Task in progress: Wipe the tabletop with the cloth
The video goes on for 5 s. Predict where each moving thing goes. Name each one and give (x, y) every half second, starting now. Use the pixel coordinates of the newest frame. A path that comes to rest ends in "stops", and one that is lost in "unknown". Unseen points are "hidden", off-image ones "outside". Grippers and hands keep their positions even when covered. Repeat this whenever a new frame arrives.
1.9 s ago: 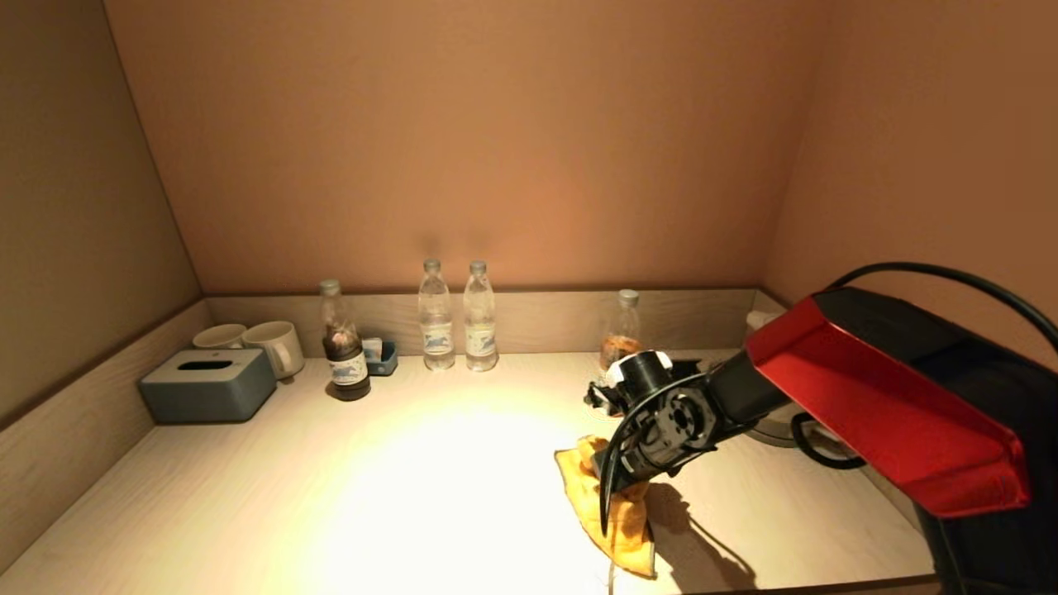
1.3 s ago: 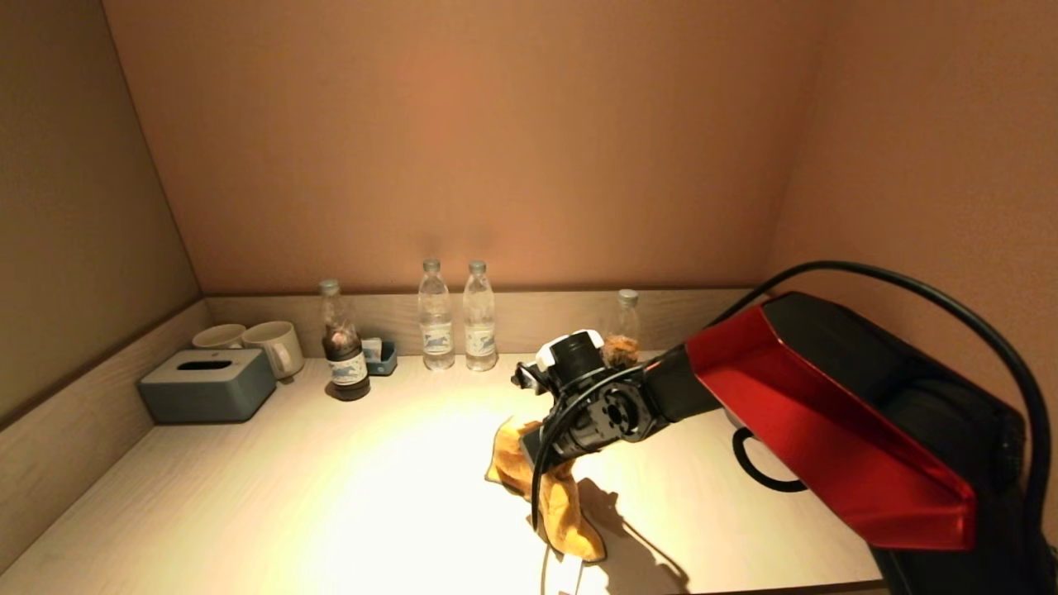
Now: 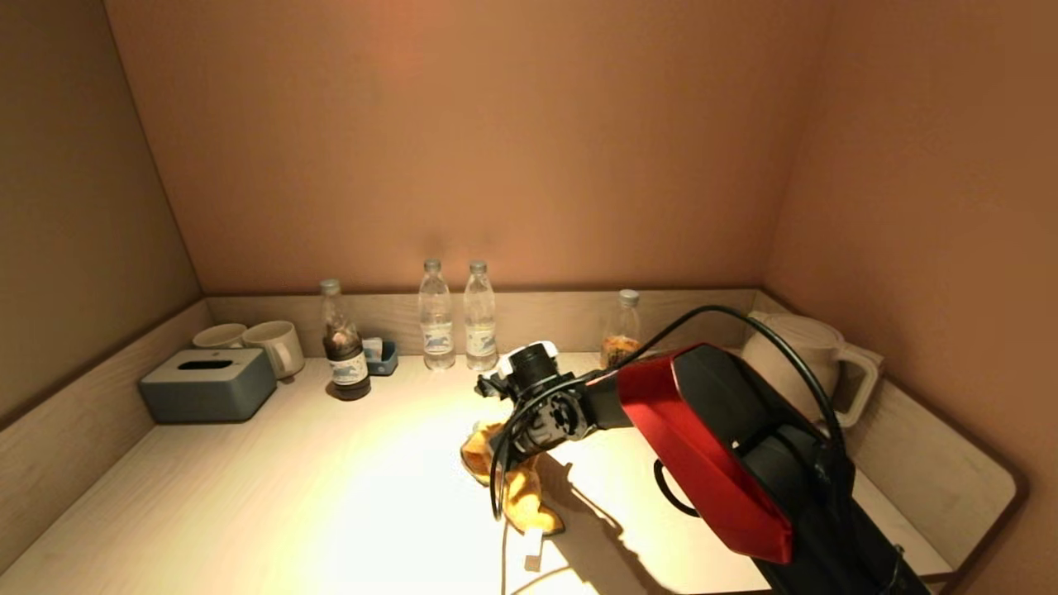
yellow cloth: (511, 476) (562, 453) (605, 451) (645, 459) (661, 484) (650, 490) (590, 491) (536, 496) (512, 499) (551, 486) (636, 476)
robot's right gripper: (514, 442) (571, 418) (619, 419) (654, 425) (659, 446) (640, 456) (581, 458) (514, 468) (485, 474) (552, 450) (626, 446)

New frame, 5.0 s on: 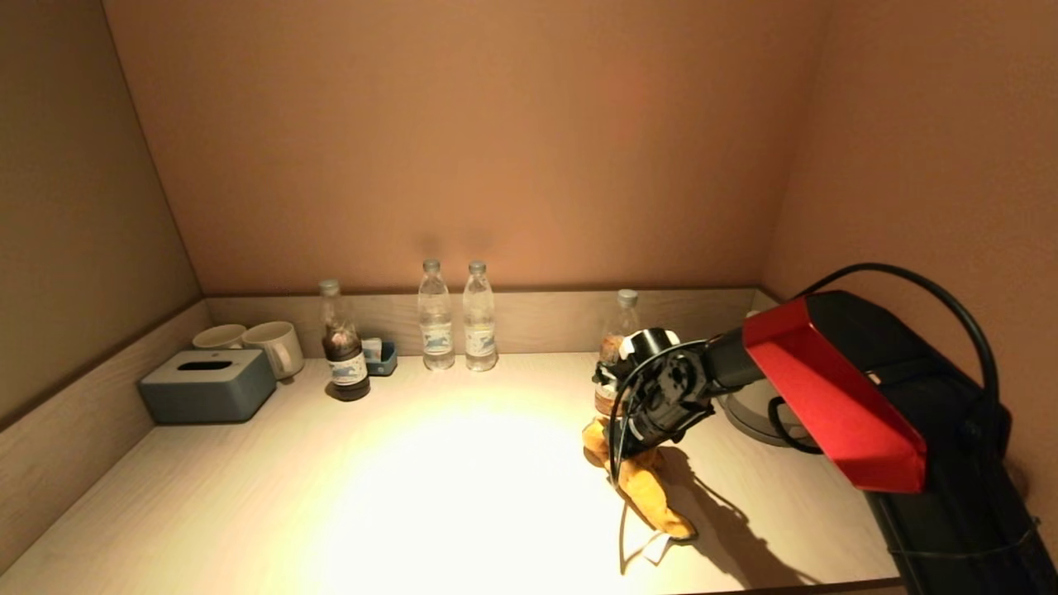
yellow cloth: (636, 476) (687, 452) (786, 422) (816, 439) (806, 450) (800, 467) (797, 482) (789, 480) (781, 476) stops
robot's right gripper: (626, 446) (682, 410) (807, 379) (835, 399) (826, 415) (816, 433) (809, 439) (811, 427) (836, 369) (875, 360) (954, 335)

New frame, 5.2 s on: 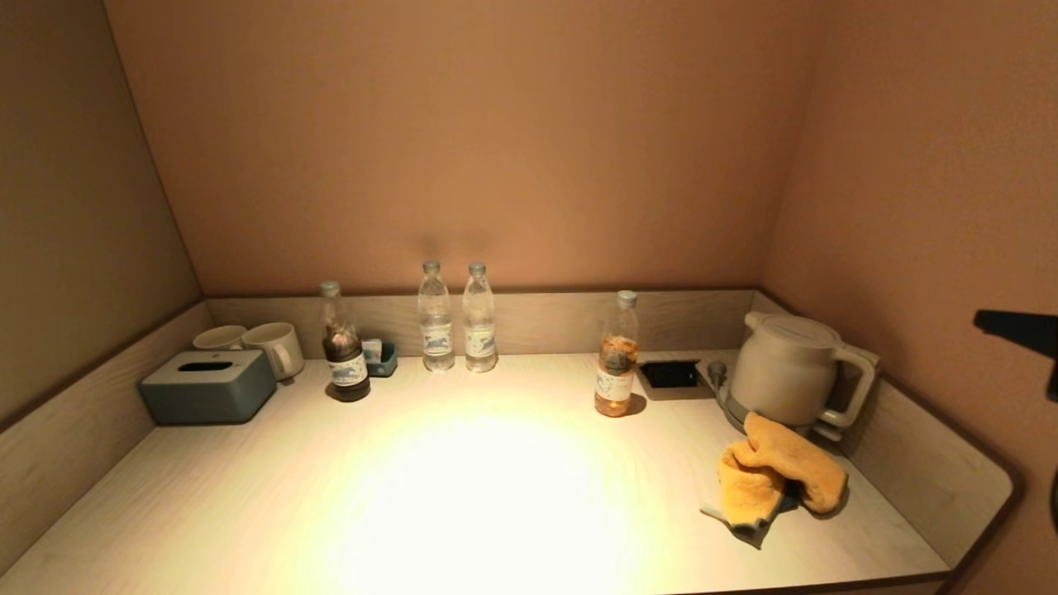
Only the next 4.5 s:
robot's right gripper: (1015, 325) outside outside outside outside outside outside outside stops

